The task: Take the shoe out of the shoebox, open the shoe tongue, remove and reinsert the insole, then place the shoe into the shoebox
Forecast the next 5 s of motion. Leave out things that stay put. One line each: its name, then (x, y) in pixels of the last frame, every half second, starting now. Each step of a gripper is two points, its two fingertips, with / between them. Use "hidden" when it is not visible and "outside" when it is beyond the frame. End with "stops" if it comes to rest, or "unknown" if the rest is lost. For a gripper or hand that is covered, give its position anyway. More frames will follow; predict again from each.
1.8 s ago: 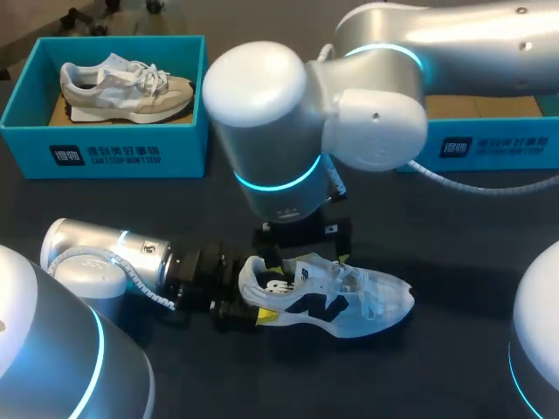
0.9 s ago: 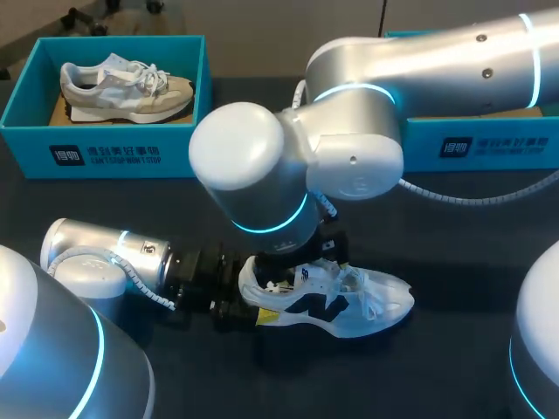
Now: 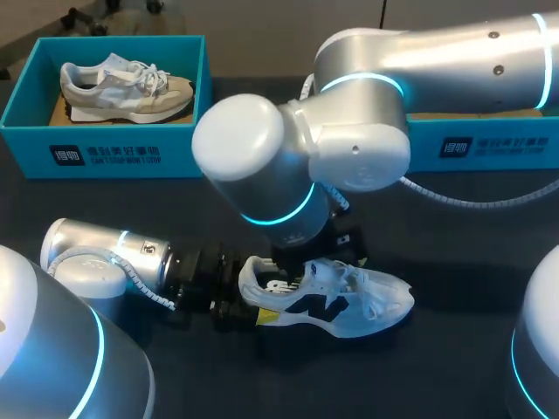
robot's right gripper: (309, 278)/(356, 264) (320, 271)/(368, 263) (335, 272)/(350, 270) (342, 268)/(344, 268) (367, 266)/(369, 265) (391, 278)/(392, 278) (389, 287)/(402, 287) (389, 285)/(429, 288) (392, 275)/(433, 266) (375, 251)/(400, 229) (353, 241)/(354, 240)

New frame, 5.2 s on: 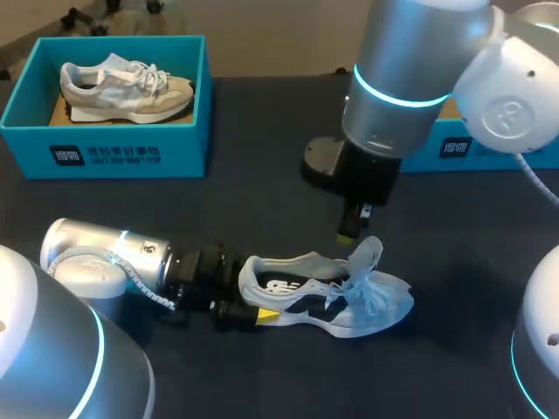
robot's right gripper: (346, 242)/(346, 242) (329, 250)/(329, 250) (302, 258)/(302, 258) (289, 273)/(289, 273) (302, 283)/(302, 283) (316, 282)/(316, 282) (321, 284)/(322, 281) (319, 293)/(322, 277) (316, 302)/(319, 288) (315, 305)/(315, 302) (315, 299)/(315, 299)

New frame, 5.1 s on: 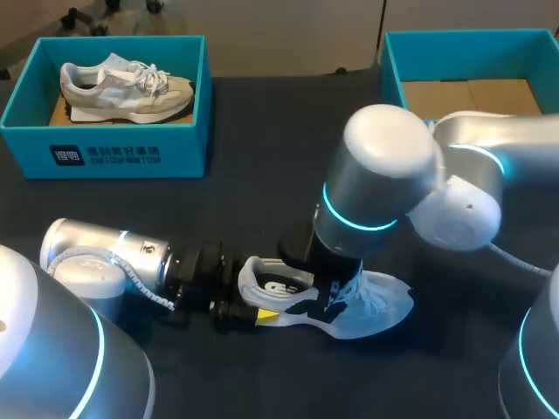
robot's right gripper: (316, 297)/(316, 296) (325, 288)/(325, 288) (331, 280)/(331, 280) (325, 276)/(326, 266) (316, 270)/(317, 260) (307, 267)/(307, 258) (298, 261)/(298, 261) (304, 251)/(304, 251) (307, 262)/(308, 246) (295, 269)/(297, 258) (288, 277)/(289, 266)

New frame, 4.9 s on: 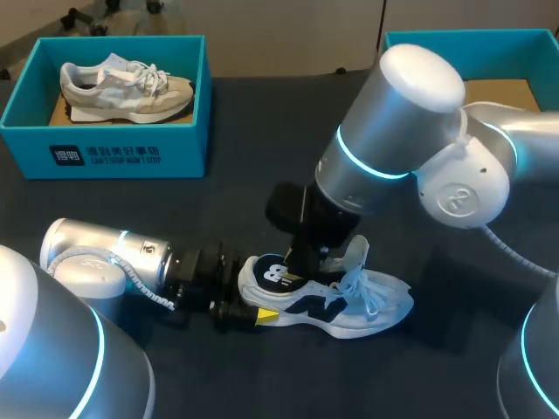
robot's right gripper: (289, 277)/(290, 266) (287, 280)/(288, 269) (285, 278)/(285, 278) (290, 268)/(290, 268) (309, 256)/(309, 253) (308, 253)/(306, 237) (293, 262)/(291, 247) (287, 270)/(285, 257) (284, 276)/(282, 266) (285, 274)/(284, 273) (286, 272)/(286, 271)

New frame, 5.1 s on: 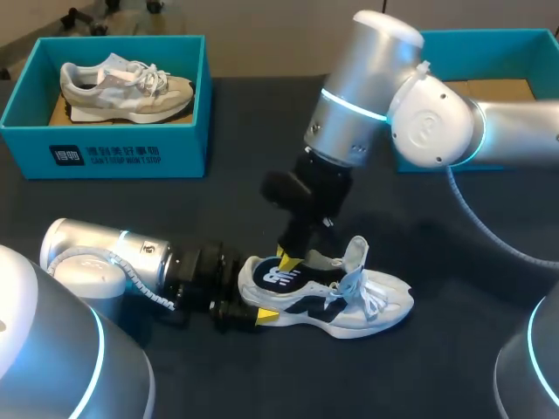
black insole: (315, 287) (312, 285) (308, 284) (307, 283) (307, 283) (307, 283) (306, 281) (303, 275) (300, 268) (296, 258) (292, 236)
robot's right gripper: (284, 271)/(284, 270) (270, 269)/(267, 267) (274, 270)/(268, 260) (292, 268)/(286, 256) (289, 270)/(283, 260) (287, 276)/(283, 267) (284, 280)/(281, 274) (284, 279)/(283, 278) (277, 261)/(277, 260) (277, 253)/(277, 252) (250, 227)/(250, 226)

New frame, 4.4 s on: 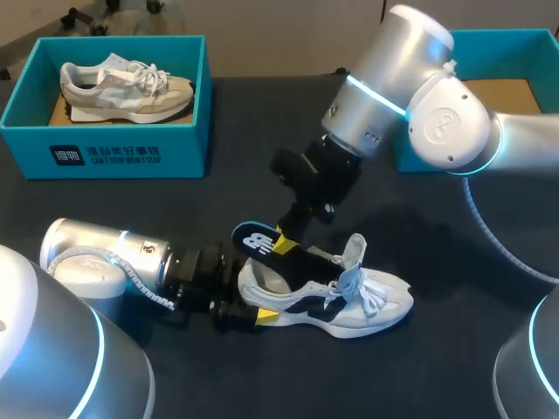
black insole: (297, 263) (293, 240) (288, 218) (288, 196) (302, 176) (316, 155) (318, 155) (321, 155) (346, 176) (360, 192) (362, 196)
robot's right gripper: (277, 252)/(277, 251) (258, 237)/(257, 236) (249, 196)/(249, 195) (265, 184)/(264, 182) (266, 153)/(265, 152) (303, 127)/(302, 127) (308, 125)/(307, 124) (312, 120)/(311, 120) (346, 140)/(345, 139) (364, 156)/(364, 156) (367, 161)/(366, 160)

